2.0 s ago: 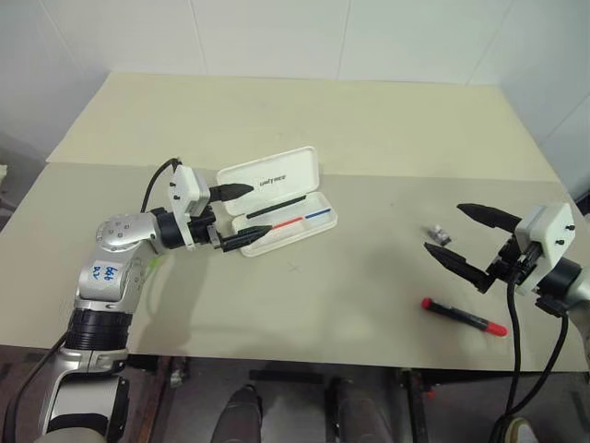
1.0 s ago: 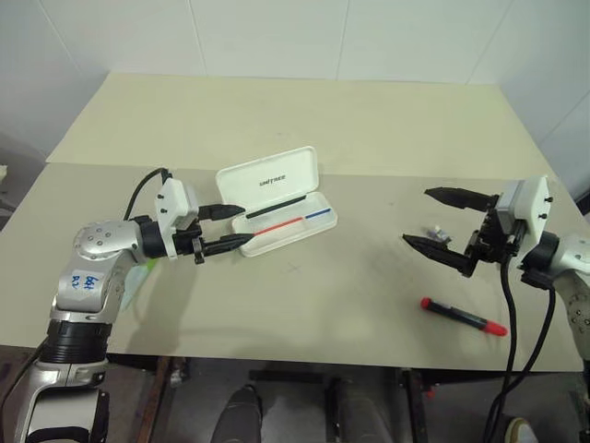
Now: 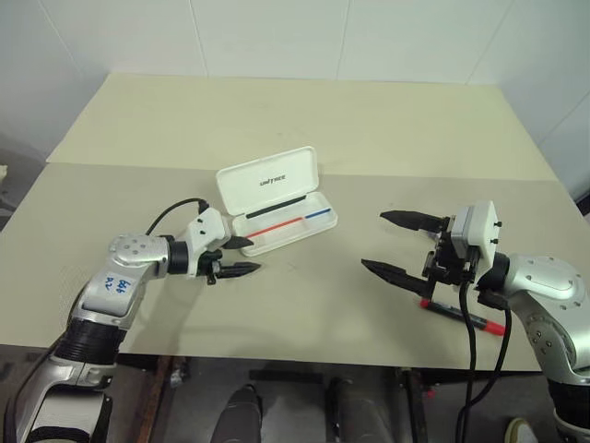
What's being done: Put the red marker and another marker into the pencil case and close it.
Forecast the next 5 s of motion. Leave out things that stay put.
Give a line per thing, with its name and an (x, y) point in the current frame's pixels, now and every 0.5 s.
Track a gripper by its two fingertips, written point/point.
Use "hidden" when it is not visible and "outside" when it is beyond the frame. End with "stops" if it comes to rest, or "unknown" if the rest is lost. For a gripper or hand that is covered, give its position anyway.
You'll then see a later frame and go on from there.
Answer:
white pencil case: (277, 201) (279, 205) (282, 210) (283, 228) (290, 243) stops
black marker with red cap: (464, 317) (464, 317) (464, 317) (464, 317) (464, 317) (464, 317) (464, 317) (462, 315) (460, 312) (442, 297) (368, 264)
left gripper: (254, 243)/(261, 266) (260, 247)/(266, 264) (264, 252)/(268, 260) (258, 270)/(260, 275) (264, 285)/(266, 292) (271, 273)/(272, 294) (254, 233)/(256, 281) (245, 242)/(242, 292) (228, 246)/(225, 294) (216, 241)/(214, 289) (204, 235)/(206, 281)
right gripper: (380, 214)/(360, 260) (379, 212)/(358, 258) (378, 208)/(356, 255) (387, 213)/(366, 260) (386, 213)/(364, 259) (385, 211)/(363, 258) (424, 246)/(401, 282) (463, 279)/(447, 315) (485, 301)/(475, 332) (465, 300)/(459, 313) (391, 260)/(387, 274)

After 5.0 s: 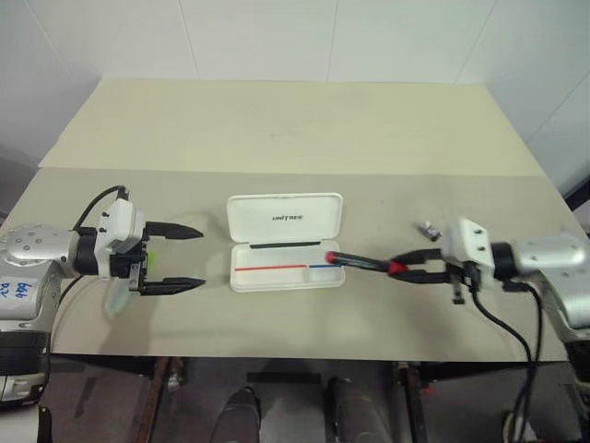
black marker with red cap: (368, 264) (289, 245) (280, 250) (278, 258) (277, 251) (277, 251) (277, 251) (284, 250) stops
pale blue marker with green cap: (127, 282) (127, 282) (127, 282) (127, 282) (127, 282) (127, 282) (127, 282) (135, 278) (132, 279) (144, 275) (174, 262)
left gripper: (204, 235)/(206, 281) (211, 238)/(214, 283) (215, 238)/(219, 284) (217, 236)/(222, 282) (220, 235)/(226, 281) (218, 238)/(227, 283) (140, 230)/(180, 257) (76, 274)/(123, 286) (108, 279)/(145, 289) (124, 274)/(150, 283) (158, 260)/(175, 274)
right gripper: (391, 260)/(387, 274) (311, 238)/(310, 251) (301, 242)/(301, 256) (299, 248)/(299, 262) (288, 226)/(295, 268) (302, 217)/(306, 269) (348, 211)/(344, 258) (344, 209)/(337, 256) stops

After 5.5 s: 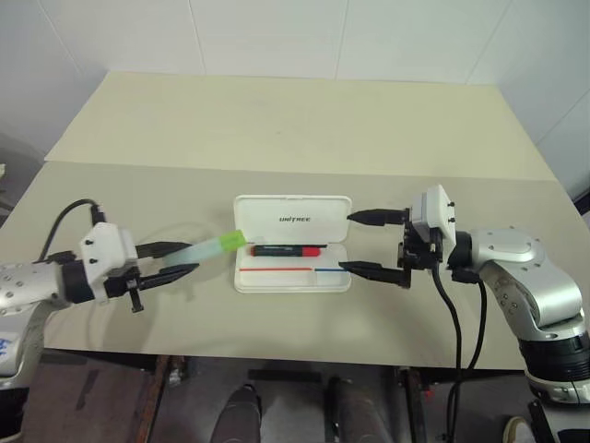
pale blue marker with green cap: (204, 250) (261, 255) (280, 265) (278, 268) (276, 272) (274, 275) (274, 275) (274, 275) (274, 275) (273, 275) (268, 277)
small grey and white eraser: hidden (436, 234) (436, 234) (436, 234) (436, 234) (436, 234) (436, 234) (434, 234) (432, 232) (430, 234) (380, 241)
left gripper: (193, 246)/(199, 265) (250, 246)/(254, 266) (268, 256)/(272, 275) (267, 256)/(270, 281) (266, 256)/(269, 285) (265, 256)/(267, 290) (264, 247)/(268, 286) (263, 233)/(267, 277) (264, 216)/(270, 267) (257, 215)/(264, 266) (242, 232)/(243, 284)
right gripper: (347, 217)/(338, 263) (378, 226)/(368, 274) (383, 224)/(368, 271) (383, 223)/(367, 270) (383, 222)/(366, 269) (383, 221)/(365, 269) (403, 221)/(382, 257) (429, 224)/(406, 248) (440, 217)/(417, 236) (426, 227)/(412, 237) (369, 237)/(366, 247)

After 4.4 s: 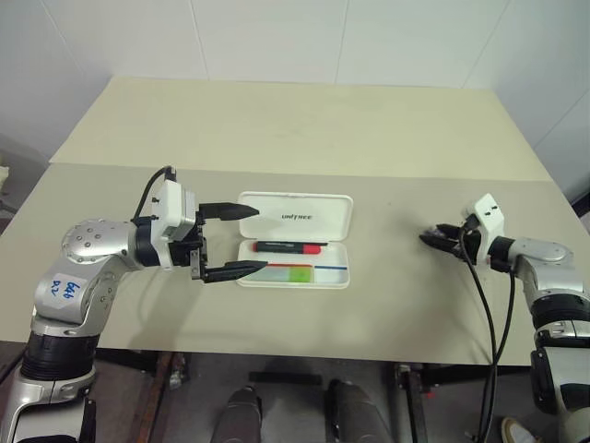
small grey and white eraser: (439, 234) (395, 234) (332, 266) (327, 274) (326, 273) stops
left gripper: (260, 212)/(267, 263) (246, 226)/(249, 278) (228, 250)/(227, 300) (231, 248)/(231, 298) (233, 245)/(234, 296) (233, 240)/(236, 290) (230, 238)/(233, 271) (217, 230)/(219, 241) (207, 208)/(208, 212) (222, 194)/(224, 198) (240, 210)/(242, 214)
right gripper: (436, 226)/(419, 236) (385, 229)/(382, 239) (320, 262)/(319, 273) (317, 269)/(315, 281) (320, 263)/(318, 279) (342, 238)/(336, 273) (370, 220)/(360, 266) (388, 214)/(376, 260) stops

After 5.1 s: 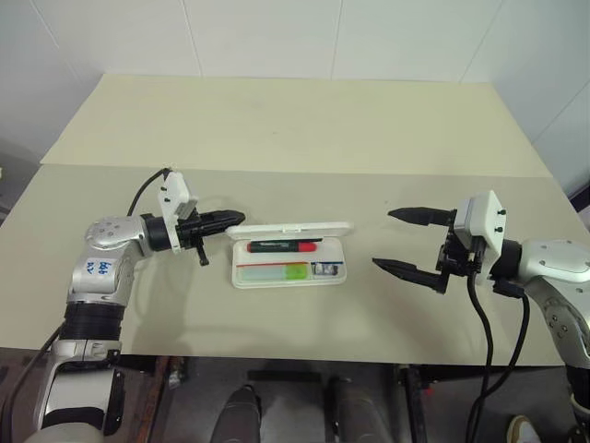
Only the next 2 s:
left gripper: (243, 214)/(245, 218) (263, 263)/(264, 267) (280, 262)/(281, 266) (264, 243)/(268, 258) (229, 209)/(240, 245)

